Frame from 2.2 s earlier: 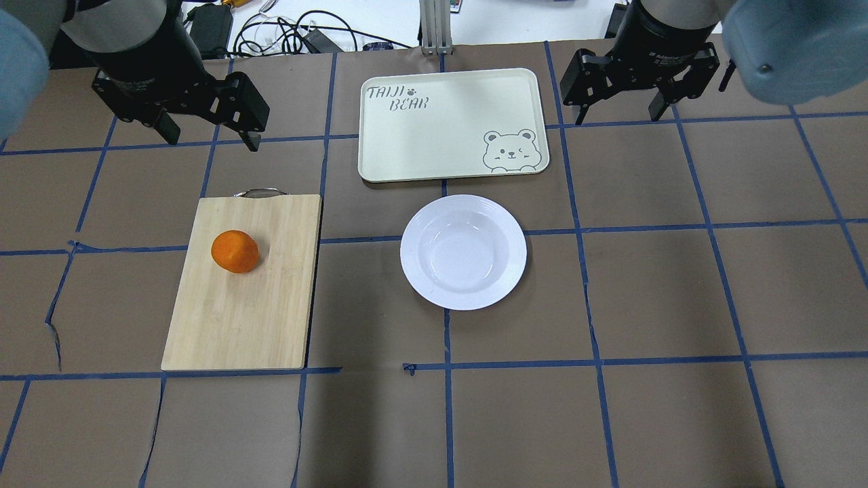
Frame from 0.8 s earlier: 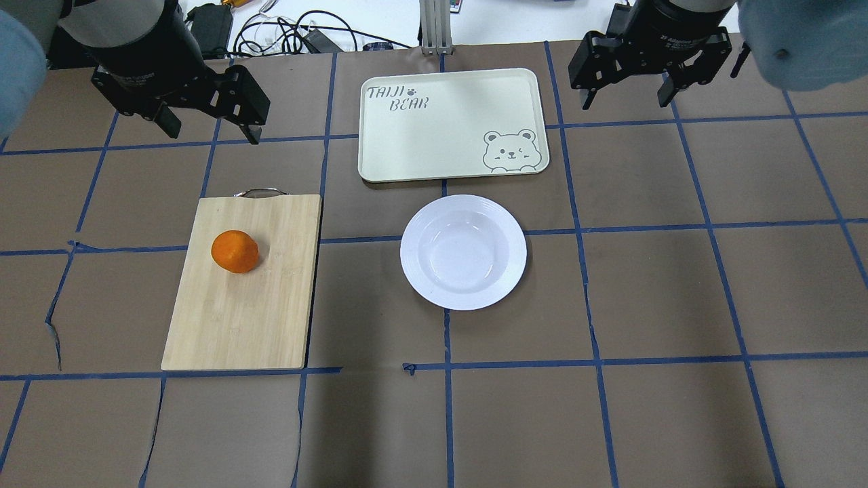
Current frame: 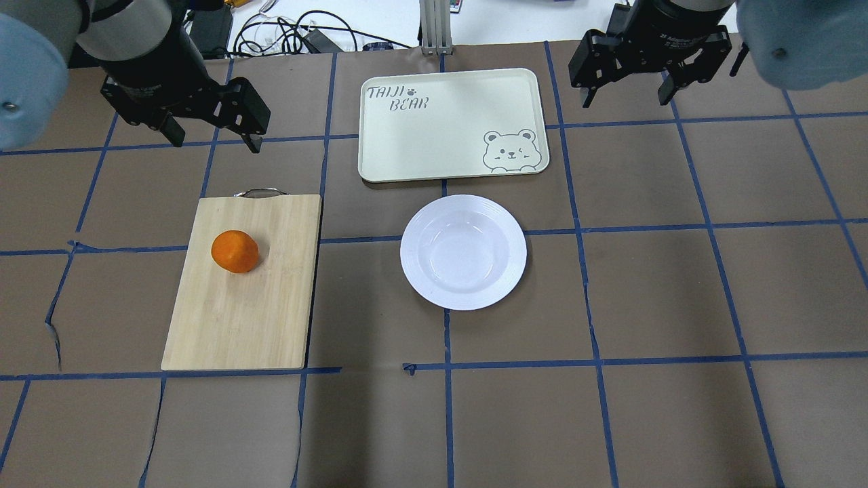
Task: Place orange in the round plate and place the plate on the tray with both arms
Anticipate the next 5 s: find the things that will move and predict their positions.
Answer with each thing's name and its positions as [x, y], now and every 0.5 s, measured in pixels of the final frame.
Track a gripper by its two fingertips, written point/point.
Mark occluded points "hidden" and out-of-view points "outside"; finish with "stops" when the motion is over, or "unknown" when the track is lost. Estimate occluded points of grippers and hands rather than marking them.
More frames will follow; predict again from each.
orange: [235, 252] [235, 252] [235, 252] [236, 252] [305, 245] [374, 239] [440, 240] [472, 247] stops
robot's left gripper: [187, 147]/[256, 151] [192, 189]/[249, 193] [206, 229]/[253, 236] [216, 243]/[257, 252] [229, 236]/[263, 240] [320, 224]/[357, 217] [429, 244]/[464, 228] [452, 254]/[488, 235] [419, 222]/[466, 200] [339, 171]/[403, 151] [267, 140]/[340, 134]
robot's right gripper: [587, 101]/[658, 99] [588, 100]/[659, 100] [589, 100]/[660, 100] [589, 101]/[660, 102] [589, 102]/[660, 104] [590, 103]/[661, 104] [591, 104]/[662, 105] [592, 105]/[663, 105] [592, 103]/[663, 104] [561, 129]/[621, 143] [531, 204]/[577, 218]

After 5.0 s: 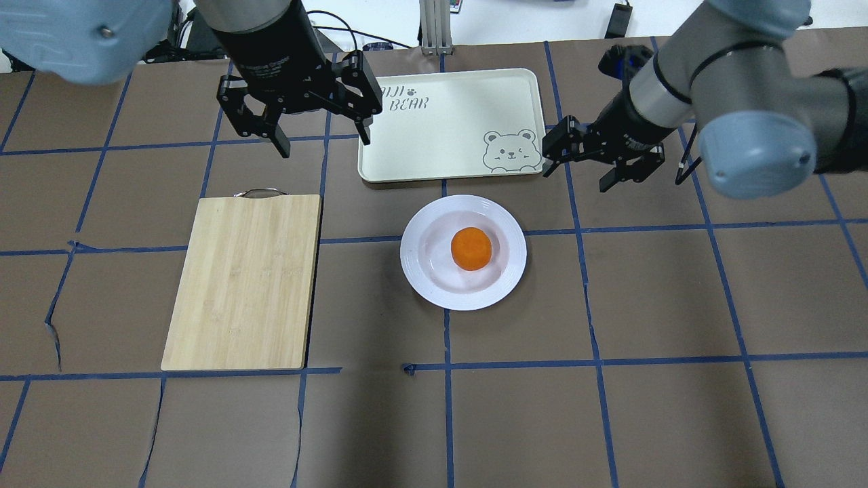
orange: [471, 249] [471, 249] [471, 249] [471, 249] [471, 249] [471, 249] [468, 249] [465, 249] [463, 249] [462, 247] [462, 223]
white round plate: [462, 252] [462, 252] [462, 252] [462, 252] [462, 252] [462, 252] [462, 252] [462, 252] [462, 251] [463, 248] [463, 225]
robot's left gripper: [267, 140]/[340, 134] [246, 117]/[318, 115] [218, 114]/[291, 114] [214, 126]/[287, 125] stops
robot's right gripper: [531, 204]/[577, 218] [495, 241]/[534, 256] [489, 248]/[527, 262] [490, 248]/[528, 263] [493, 241]/[531, 258] [497, 248]/[536, 265] [491, 257]/[529, 274] [487, 265]/[520, 278] [493, 269]/[507, 274] [498, 261]/[501, 262] [499, 233]/[502, 234]

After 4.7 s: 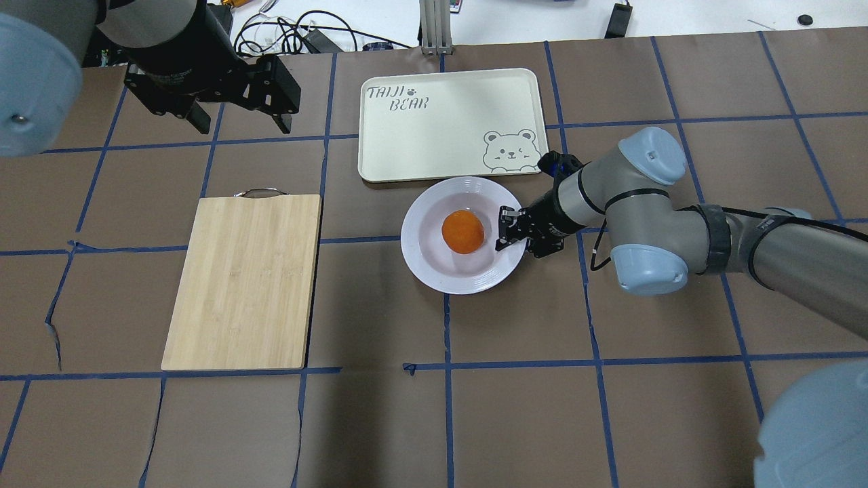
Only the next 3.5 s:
orange: [462, 232] [462, 215] [458, 134] [442, 114] [434, 113] stops
white round plate: [464, 235] [463, 216] [459, 136] [451, 117] stops
robot's right gripper: [499, 247]/[501, 248] [497, 217]/[499, 218] [490, 144]/[493, 146] [481, 124]/[484, 127] [481, 118]/[495, 130] [522, 98]/[563, 115] [567, 90]/[626, 99] [575, 91]/[646, 91]

